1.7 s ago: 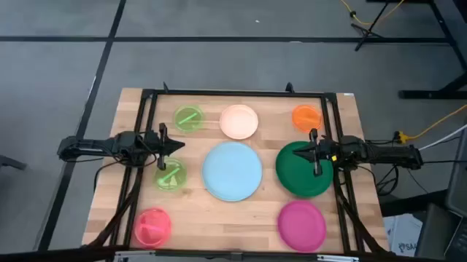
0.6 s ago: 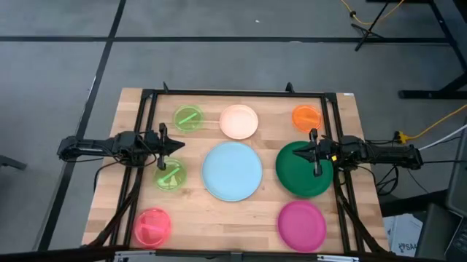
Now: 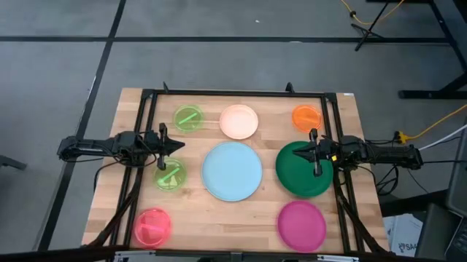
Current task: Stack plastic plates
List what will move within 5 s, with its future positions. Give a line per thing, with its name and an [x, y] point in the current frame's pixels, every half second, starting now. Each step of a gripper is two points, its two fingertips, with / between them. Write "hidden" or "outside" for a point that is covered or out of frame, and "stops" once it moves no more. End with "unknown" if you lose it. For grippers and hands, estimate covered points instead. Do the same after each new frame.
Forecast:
robot's left gripper: [185, 144]/[185, 144] [185, 144]/[185, 144] [185, 144]/[185, 144] [181, 139]/[181, 139] [184, 137]/[184, 137] stops
robot's right gripper: [293, 153]/[293, 152] [293, 153]/[293, 152] [293, 153]/[293, 152] [293, 152]/[293, 151] [292, 143]/[293, 142] [290, 139]/[290, 138] [289, 142]/[290, 138] [287, 137]/[290, 128] [291, 148]/[291, 139] [291, 149]/[291, 140] [290, 147]/[290, 144]

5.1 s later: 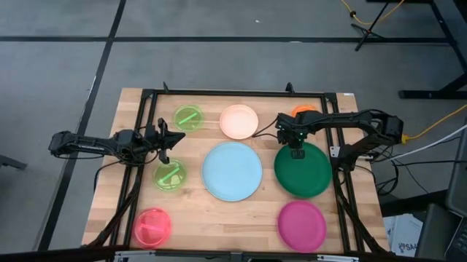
dark green plate: [303, 170] [294, 170] [292, 167] [278, 161] [256, 159] [238, 162] [233, 169] stops
robot's right gripper: [290, 146]/[290, 144] [289, 143]/[289, 143] [290, 140]/[290, 140] [282, 131]/[282, 131] [263, 127]/[263, 127] [244, 139]/[244, 139] [241, 144]/[241, 144] [237, 144]/[238, 143] [240, 142]/[241, 136] [250, 134]/[250, 127] [261, 138]/[260, 132]

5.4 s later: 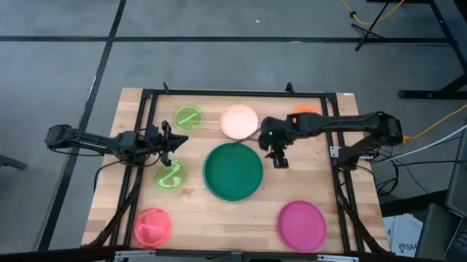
magenta plate: [302, 226] [302, 226] [302, 226] [302, 226] [302, 226] [302, 226] [302, 226] [301, 227] [296, 227] [282, 223] [268, 209]
robot's left gripper: [188, 136]/[188, 136] [188, 133]/[188, 133] [186, 130]/[186, 130] [185, 129]/[185, 130] [184, 127]/[184, 127] stops
robot's right gripper: [266, 158]/[264, 151] [274, 179]/[272, 172] [283, 189]/[282, 182] [291, 198]/[290, 191] [296, 199]/[296, 192] [295, 205]/[295, 198] [294, 207]/[293, 201] [295, 204]/[295, 203] [293, 204]/[293, 204] [281, 199]/[281, 198] [271, 185]/[271, 185]

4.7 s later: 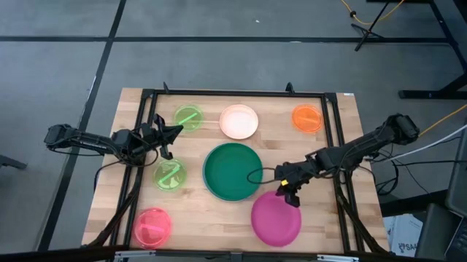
magenta plate: [276, 219] [263, 202] [251, 182] [240, 170] [235, 169] stops
robot's right gripper: [277, 194]/[277, 194] [269, 180]/[269, 180] [258, 160]/[259, 160] [249, 148]/[249, 148] [246, 150]/[246, 150] [244, 152]/[244, 152] [243, 153]/[245, 147] [249, 136]/[252, 130] [255, 118]/[258, 113] [251, 113]/[255, 109] [249, 111]/[253, 108]

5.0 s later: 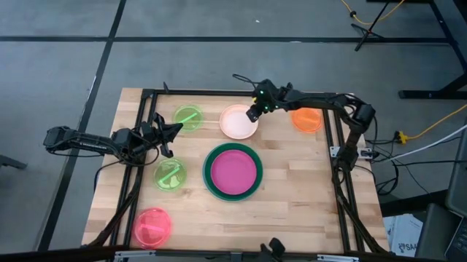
pale pink plate: [239, 122] [239, 122] [239, 121] [240, 121] [241, 120] [242, 114] [239, 127] [239, 159] [235, 165] [233, 170] [233, 171]
robot's right gripper: [249, 111]/[253, 108] [253, 114]/[258, 110] [255, 115]/[257, 113] [256, 114]/[256, 114] [252, 107]/[252, 107] [253, 99]/[253, 99] [248, 109]/[248, 109] [242, 137]/[242, 137] [238, 147]/[238, 147] [236, 150]/[236, 150] [235, 152]/[236, 148]

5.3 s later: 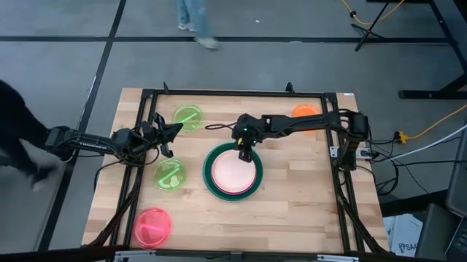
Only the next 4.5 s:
small orange plate: [306, 119] [306, 119] [306, 119] [306, 119] [306, 119] [306, 118] [305, 117] [304, 116] [301, 115] [288, 115]
robot's right gripper: [234, 149]/[235, 144] [250, 140]/[251, 135] [276, 136]/[278, 130] [290, 130]/[293, 126] [292, 125]/[296, 122] [294, 127]/[298, 123] [294, 125]/[297, 122] [295, 124]/[296, 123] [292, 122]/[292, 122] [284, 123]/[284, 123]

